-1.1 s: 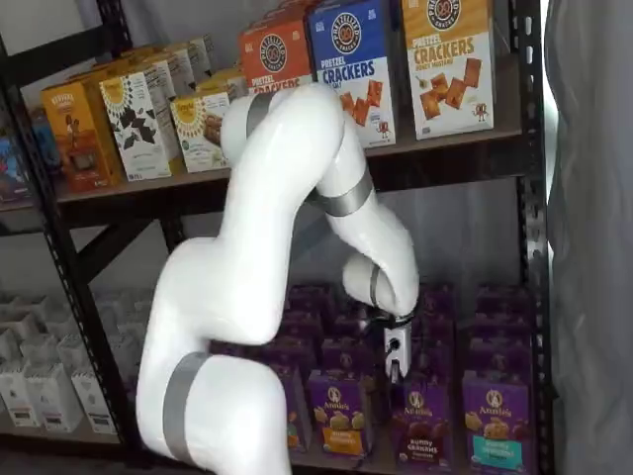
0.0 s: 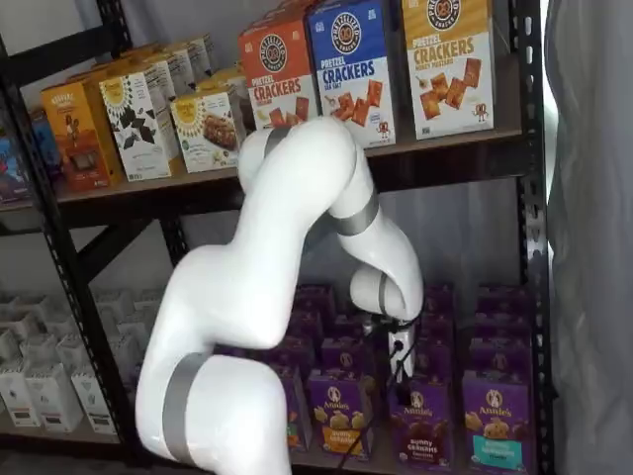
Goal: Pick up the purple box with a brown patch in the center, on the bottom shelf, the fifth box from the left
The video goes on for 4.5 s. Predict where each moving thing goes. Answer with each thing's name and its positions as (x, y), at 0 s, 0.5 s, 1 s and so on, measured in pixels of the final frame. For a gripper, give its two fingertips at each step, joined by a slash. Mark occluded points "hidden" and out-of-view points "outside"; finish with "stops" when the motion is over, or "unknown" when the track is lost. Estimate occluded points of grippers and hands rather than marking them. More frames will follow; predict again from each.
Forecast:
purple Annie's box with brown patch: (421, 424) (421, 424) (421, 424) (421, 424) (421, 424) (421, 424) (421, 424) (417, 426) (411, 429) (405, 431)
gripper: (404, 401)/(408, 368) (408, 409)/(411, 376) (410, 409)/(412, 381) (411, 408)/(413, 385) (411, 408)/(413, 386) (411, 406)/(412, 390) (411, 407)/(412, 391) (409, 407)/(410, 393) (405, 408)/(406, 395) (396, 410)/(398, 397)

